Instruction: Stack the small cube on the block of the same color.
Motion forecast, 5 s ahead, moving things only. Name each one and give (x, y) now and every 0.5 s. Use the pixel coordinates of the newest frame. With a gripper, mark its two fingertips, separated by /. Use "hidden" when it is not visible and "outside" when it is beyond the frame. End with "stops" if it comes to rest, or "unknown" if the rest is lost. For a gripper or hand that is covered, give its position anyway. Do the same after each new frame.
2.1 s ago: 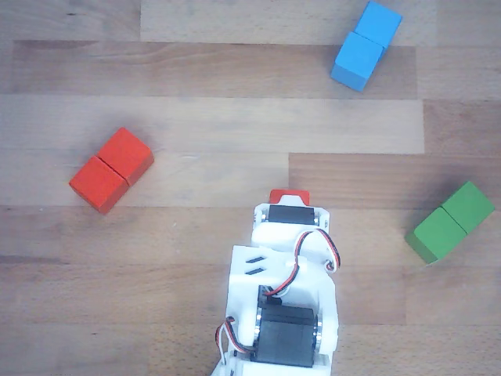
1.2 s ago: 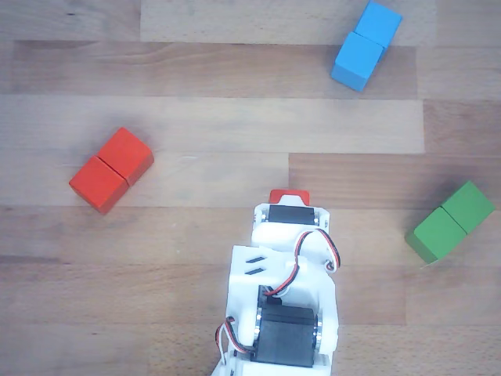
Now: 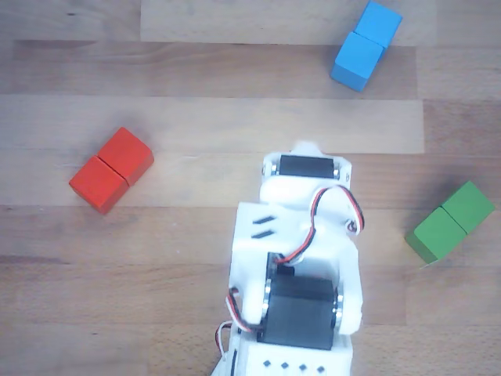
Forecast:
white robot gripper: (297, 208)/(296, 219) (303, 179)/(301, 193) (308, 150)/(306, 166) (305, 159)/(302, 187) (302, 168)/(298, 207) (298, 175)/(294, 223) (296, 179)/(291, 231) (295, 176)/(291, 229) (294, 177)/(290, 230) (293, 182)/(289, 231) (292, 190)/(288, 230)

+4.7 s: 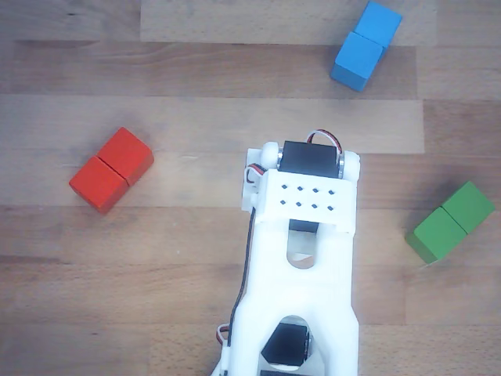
white robot gripper: (292, 185)/(288, 232) (291, 193)/(288, 229) (291, 193)/(288, 229) (280, 196)/(296, 230) (255, 174)/(277, 210) (185, 178)/(217, 207) (126, 185)/(165, 207) (102, 168)/(141, 188) (94, 155)/(132, 176) (90, 152)/(126, 171) (87, 151)/(125, 171)

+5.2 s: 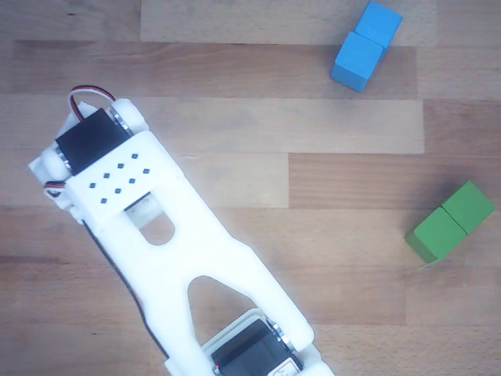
white robot gripper: (86, 150)/(125, 171) (88, 147)/(130, 169) (90, 144)/(135, 168) (92, 141)/(139, 166) (200, 135)/(218, 160) (255, 186)/(263, 205) (271, 201)/(274, 215) (281, 211)/(281, 222) (281, 224)/(281, 235) (280, 244)/(280, 254) (280, 249)/(280, 260)

